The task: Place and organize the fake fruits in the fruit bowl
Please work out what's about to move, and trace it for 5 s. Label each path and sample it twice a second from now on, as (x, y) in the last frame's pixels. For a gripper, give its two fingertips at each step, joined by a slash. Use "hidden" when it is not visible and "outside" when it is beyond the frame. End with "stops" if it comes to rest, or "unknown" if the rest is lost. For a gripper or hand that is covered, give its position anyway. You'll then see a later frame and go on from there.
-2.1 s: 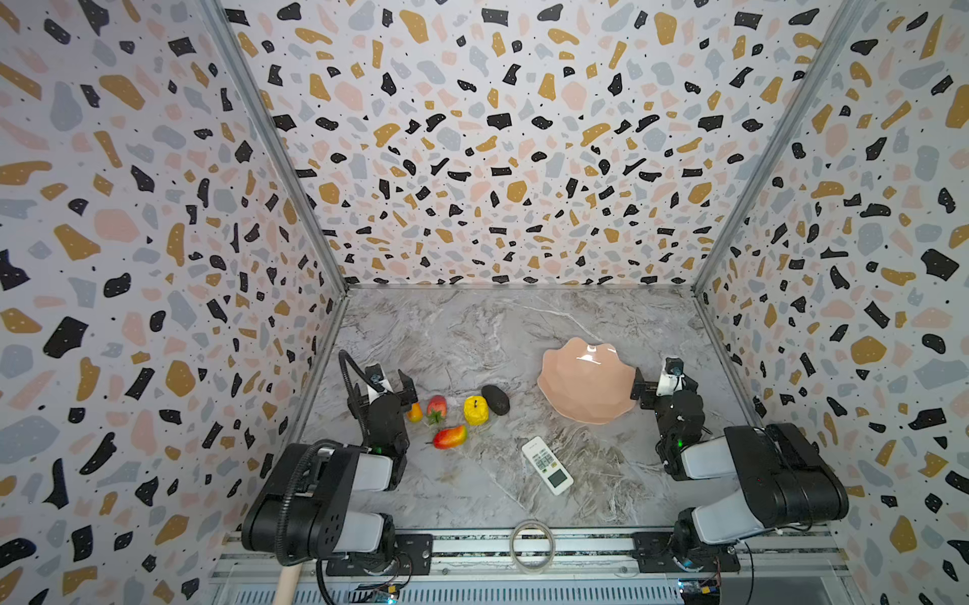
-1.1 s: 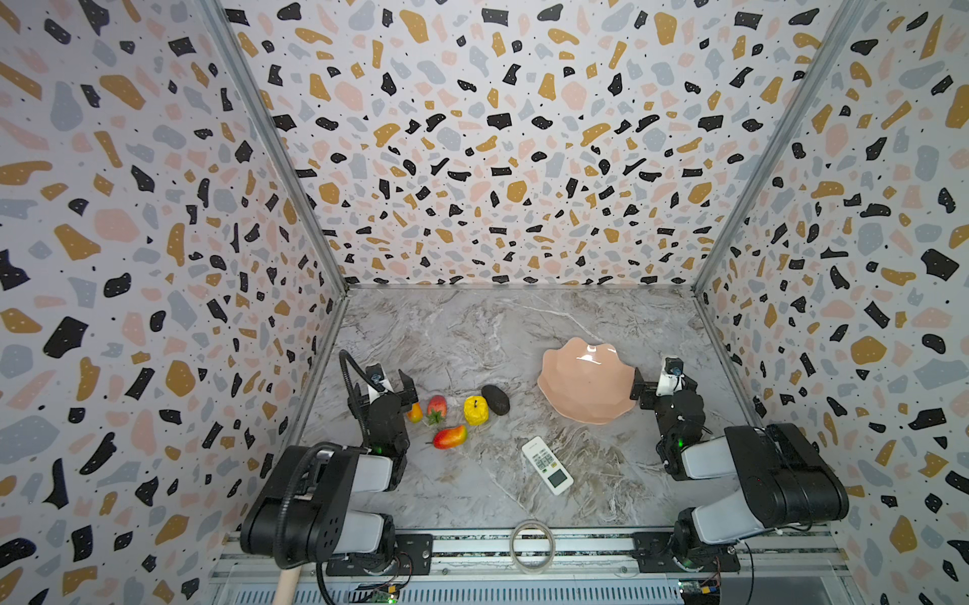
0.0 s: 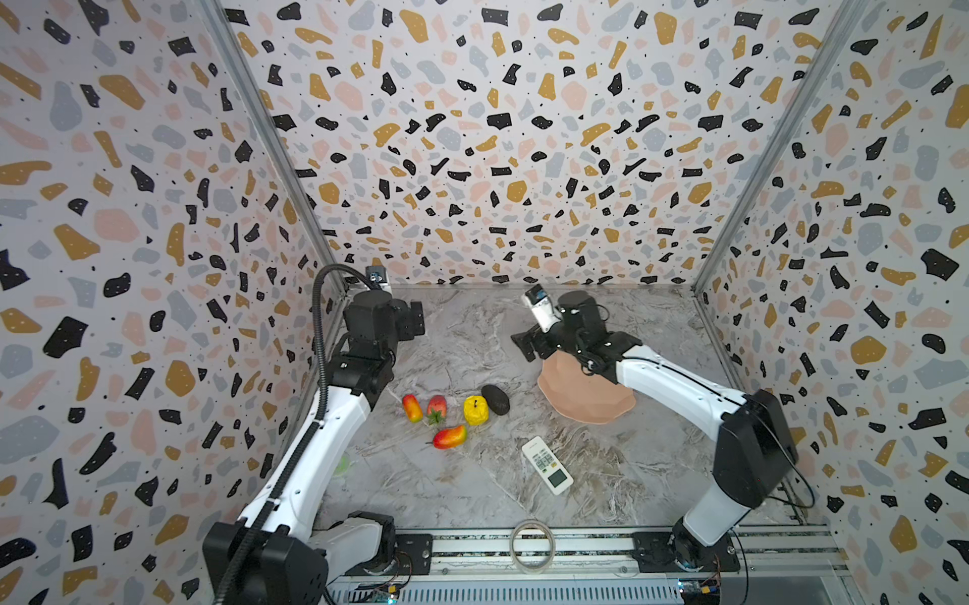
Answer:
dark avocado: (495, 399) (495, 399) (495, 399) (500, 389) (550, 370) (589, 377) (591, 388) (591, 387) (592, 386) (592, 386) hidden
left gripper: (369, 304)/(418, 302) (385, 320)/(427, 321) (385, 326)/(427, 327) stops
right gripper: (513, 337)/(548, 316) (492, 388)/(518, 370) (488, 402)/(508, 388) (492, 393)/(509, 380) (543, 375)/(560, 363) (582, 379)/(601, 371) (582, 388)/(603, 381) (580, 386)/(606, 377) (553, 376)/(585, 362) (496, 381)/(527, 361) (466, 407)/(493, 390)

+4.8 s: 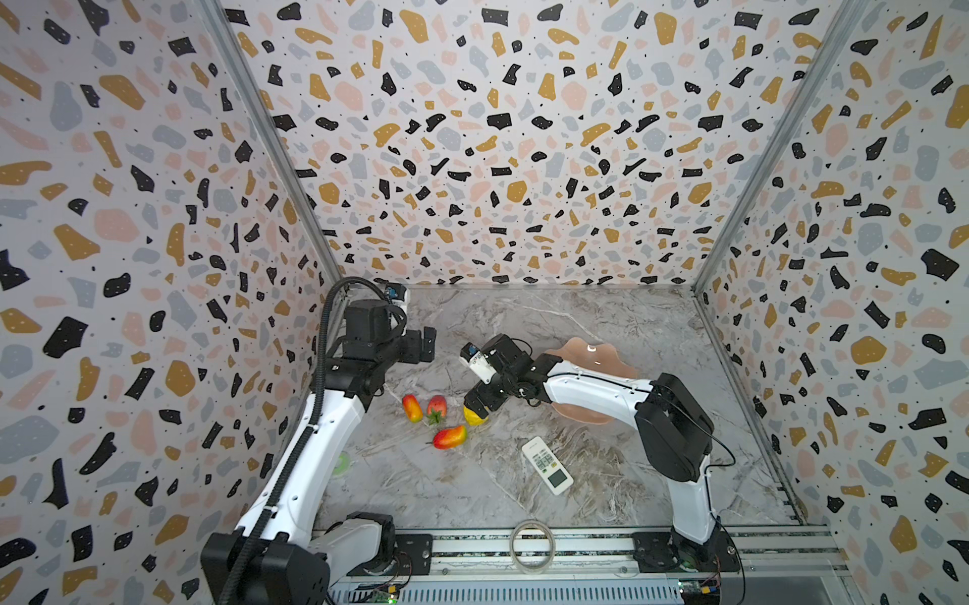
round yellow fruit: (475, 410) (475, 410) (482, 402) (488, 395) hidden hidden (575, 374) (577, 374) (577, 374) (578, 374) hidden
right gripper: (466, 405)/(495, 386) (466, 410)/(491, 395) (473, 402)/(495, 390) (510, 378)/(533, 369) (565, 354)/(589, 347) (565, 364)/(589, 356) (564, 371)/(588, 364) (566, 373)/(590, 366) (564, 372)/(594, 363) (557, 362)/(590, 350) (498, 415)/(505, 382)

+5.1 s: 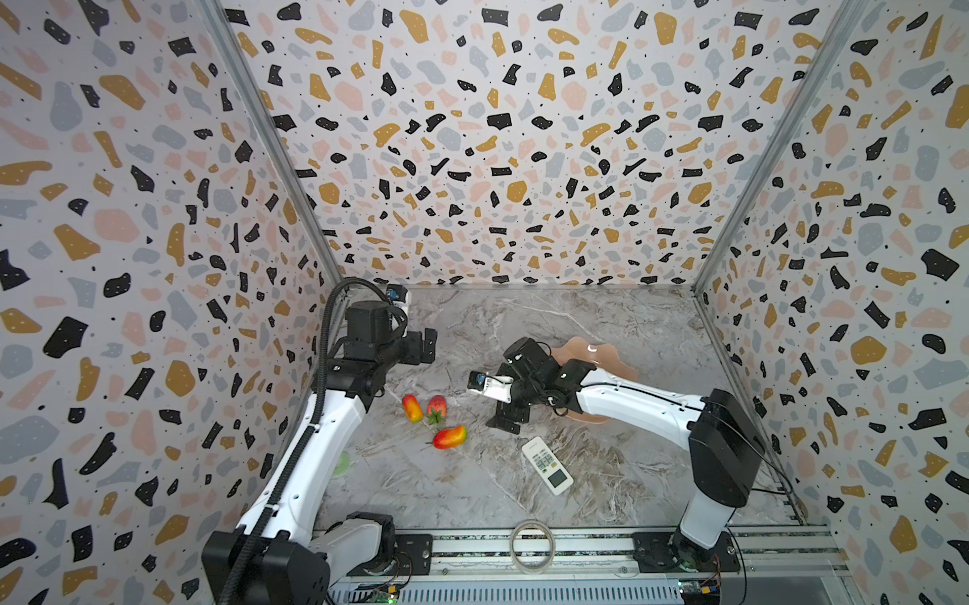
larger red-yellow mango: (450, 437) (450, 437) (450, 438) (455, 430) (461, 418) (501, 400) (550, 381) (569, 384) (571, 395) stops
right gripper: (489, 423)/(492, 387) (457, 452)/(454, 419) (456, 450)/(453, 427) (459, 440)/(459, 419) (464, 429)/(466, 408) (502, 410)/(508, 390) (548, 390)/(558, 371) (565, 392)/(577, 374) (565, 401)/(577, 384) (560, 401)/(583, 375) (505, 395)/(529, 369)

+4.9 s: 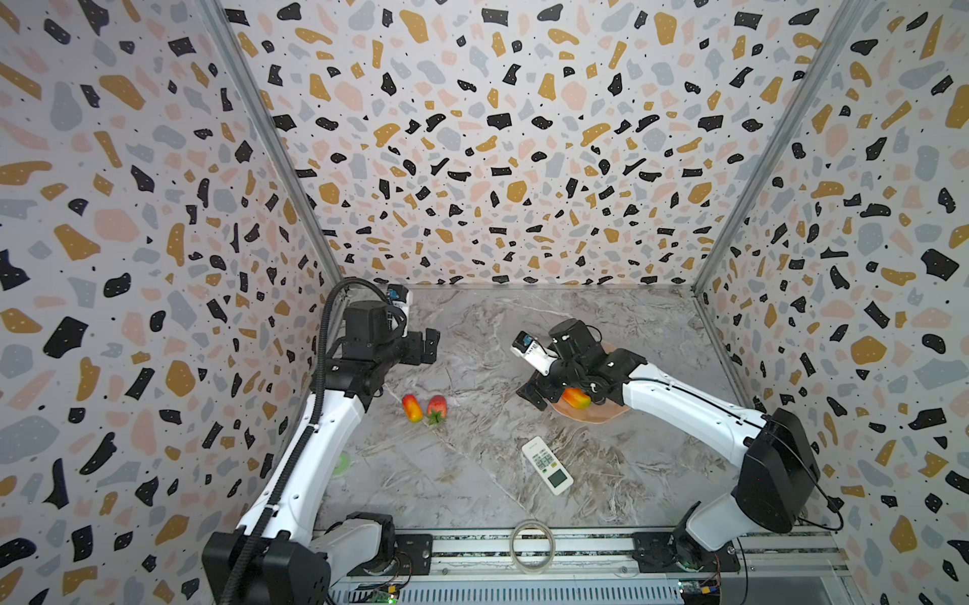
red strawberry: (436, 410) (436, 410) (437, 409) (448, 405) (527, 346) (597, 358) hidden hidden (615, 393) stops
right gripper: (518, 393)/(542, 365) (468, 401)/(493, 381) (427, 409)/(451, 395) (441, 410)/(462, 400) (521, 355)/(540, 345) (590, 359)/(611, 355) (606, 382)/(627, 380) (602, 387)/(629, 386) (583, 371)/(616, 366) (500, 385)/(529, 370) (428, 399)/(454, 380)

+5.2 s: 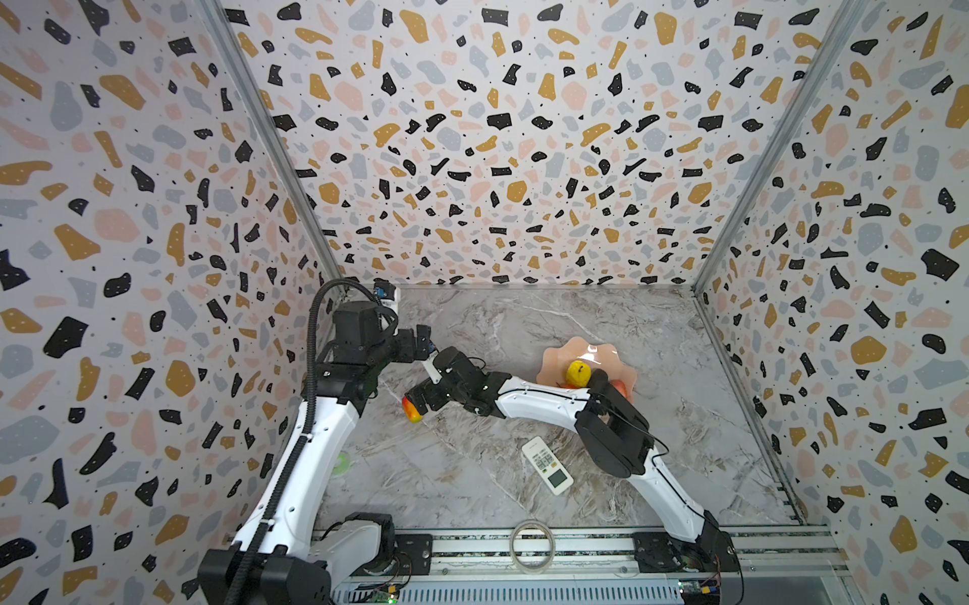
smaller red-yellow mango: (412, 408) (412, 408) (422, 405) (486, 366) (541, 364) (553, 377) hidden (557, 380) stops
left gripper: (385, 325)/(427, 327) (385, 325)/(428, 327) (385, 325)/(428, 327) (385, 325)/(429, 327) (386, 325)/(430, 327) (386, 325)/(430, 327) (386, 325)/(430, 327) (369, 326)/(416, 325) (357, 349)/(402, 342) (357, 366)/(401, 355) (354, 386)/(398, 374)
right gripper: (407, 399)/(433, 381) (402, 413)/(424, 401) (417, 410)/(433, 399) (482, 371)/(499, 362) (535, 367)/(553, 362) (542, 375)/(565, 371) (536, 371)/(571, 366) (619, 323)/(666, 329) (652, 359)/(697, 368) (635, 368)/(683, 373) (631, 372)/(683, 378)

